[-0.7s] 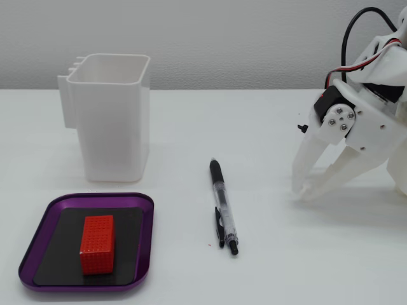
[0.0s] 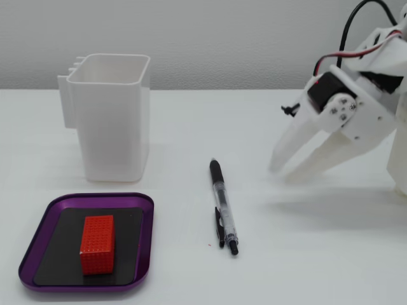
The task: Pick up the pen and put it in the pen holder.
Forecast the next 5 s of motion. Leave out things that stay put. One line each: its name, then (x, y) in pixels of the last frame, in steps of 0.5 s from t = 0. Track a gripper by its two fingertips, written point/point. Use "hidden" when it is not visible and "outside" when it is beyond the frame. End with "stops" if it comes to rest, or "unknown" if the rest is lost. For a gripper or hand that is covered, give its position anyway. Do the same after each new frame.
black and clear pen: (223, 206) (223, 206) (223, 206) (228, 207) (243, 199) (245, 251) (245, 292) (247, 294) (247, 294) (248, 294) (258, 295)
white robot gripper: (272, 171)/(284, 181) (227, 189)/(270, 192) (203, 209)/(257, 209) (211, 222)/(250, 223) (234, 218)/(262, 220) outside (269, 183)/(291, 187) (240, 207)/(275, 215) (223, 231)/(270, 239) (229, 245)/(277, 249) (240, 266)/(278, 262)

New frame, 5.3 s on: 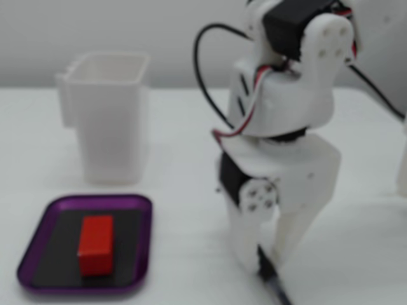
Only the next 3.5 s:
black and clear pen: (279, 293) (221, 144) (151, 0) (141, 0) (151, 30) (119, 107) stops
white robot gripper: (251, 272)/(273, 267) (226, 98)/(245, 107) outside outside outside outside outside (262, 136)/(311, 162)

